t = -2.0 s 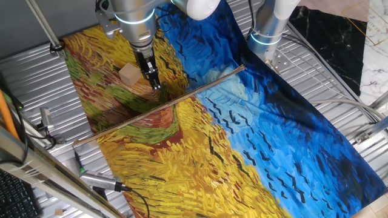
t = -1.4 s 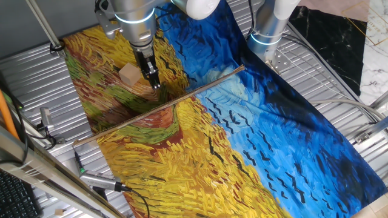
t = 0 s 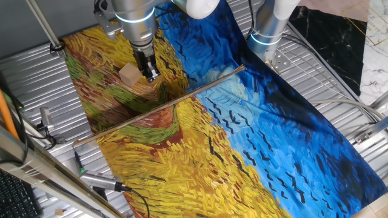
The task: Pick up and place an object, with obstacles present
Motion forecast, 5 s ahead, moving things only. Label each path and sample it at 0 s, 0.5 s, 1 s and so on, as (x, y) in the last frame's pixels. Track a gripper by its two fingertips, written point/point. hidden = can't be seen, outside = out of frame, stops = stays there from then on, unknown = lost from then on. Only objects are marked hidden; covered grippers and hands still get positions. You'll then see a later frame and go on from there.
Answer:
gripper: (150, 80)/(150, 80) (150, 80)/(150, 80) (150, 80)/(150, 80) (150, 80)/(150, 80) (150, 80)/(150, 80) (150, 80)/(150, 80) (150, 80)/(150, 80) (143, 78)/(141, 77) (138, 77)/(130, 74) (136, 74)/(128, 71) (136, 74)/(128, 71)

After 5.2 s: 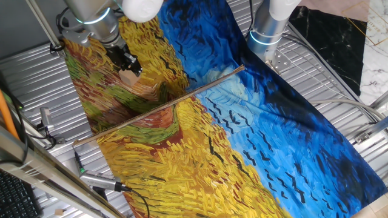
gripper: (137, 75)/(126, 70) (139, 76)/(124, 68) (140, 75)/(124, 65) (135, 72)/(119, 64) (134, 73)/(119, 65) (136, 74)/(121, 66) (137, 76)/(122, 68) stops

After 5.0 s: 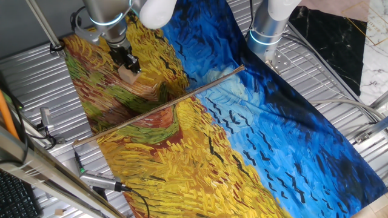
wooden cube: (129, 73) (130, 65) (131, 57) (131, 52) (131, 52) (132, 52) (133, 52) (137, 50) (141, 48) (144, 47) (144, 47)
gripper: (135, 74)/(124, 69) (136, 65)/(125, 59) (136, 55)/(124, 50) (137, 53)/(125, 48) (137, 53)/(125, 48) (137, 53)/(124, 49) (142, 49)/(129, 45) (154, 46)/(140, 40) (151, 46)/(138, 41) stops

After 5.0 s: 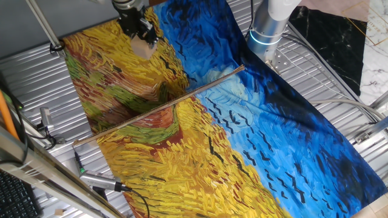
wooden cube: (144, 47) (150, 53) (158, 62) (166, 70) (169, 73) (170, 72) (170, 72) (182, 85) (193, 101) (197, 108) (197, 108)
gripper: (150, 46)/(137, 41) (156, 52)/(143, 46) (166, 63)/(153, 56) (175, 73)/(161, 65) (176, 72)/(161, 64) (176, 71)/(161, 65) (178, 71)/(163, 66) (192, 84)/(176, 77) (202, 102)/(186, 92) (205, 108)/(190, 98) (206, 107)/(189, 100)

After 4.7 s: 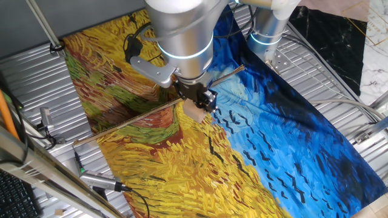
wooden cube: (197, 108) (198, 108) (197, 114) (197, 120) (198, 132) (199, 149) (200, 158) (200, 163) (202, 166) stops
gripper: (205, 108)/(189, 99) (206, 106)/(189, 100) (206, 107)/(189, 100) (206, 115)/(189, 108) (208, 131)/(191, 124) (208, 151)/(192, 143) (210, 160)/(195, 153) (211, 165)/(195, 158) (213, 168)/(198, 161) (214, 171)/(199, 164) (214, 171)/(199, 164)

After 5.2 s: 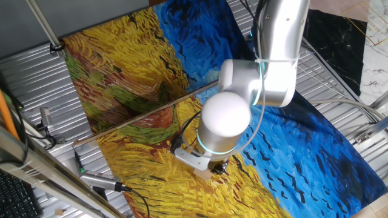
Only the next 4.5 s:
gripper: (214, 170)/(200, 163) (214, 171)/(199, 163) (211, 172)/(196, 165) (209, 173)/(195, 166) (209, 173)/(195, 166) (209, 174)/(195, 167) (211, 173)/(196, 166) (216, 169)/(200, 162) (217, 157)/(204, 151) (212, 141)/(212, 140)

